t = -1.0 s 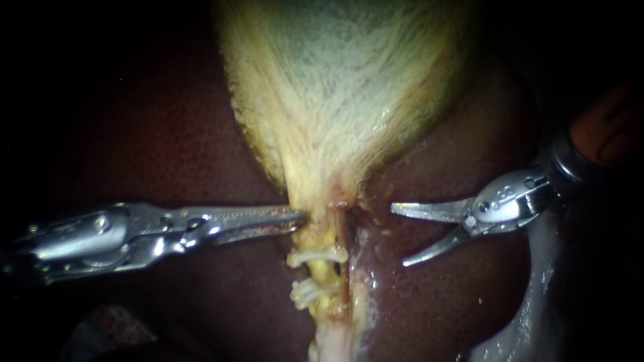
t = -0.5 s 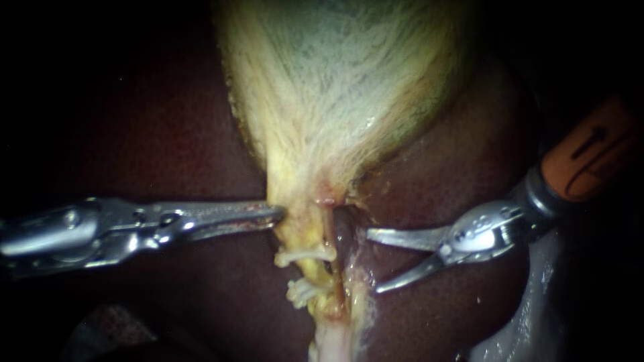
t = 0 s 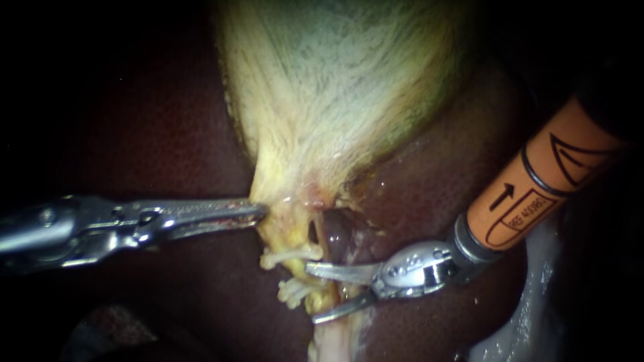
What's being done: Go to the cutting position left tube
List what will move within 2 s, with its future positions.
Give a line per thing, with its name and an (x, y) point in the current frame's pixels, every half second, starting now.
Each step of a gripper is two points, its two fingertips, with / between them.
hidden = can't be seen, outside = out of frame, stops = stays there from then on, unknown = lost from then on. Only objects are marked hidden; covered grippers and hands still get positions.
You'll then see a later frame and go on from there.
right gripper: (306, 267)/(313, 321) (309, 261)/(317, 313) (300, 257)/(303, 306) (291, 271)/(281, 318) (291, 279)/(273, 326)

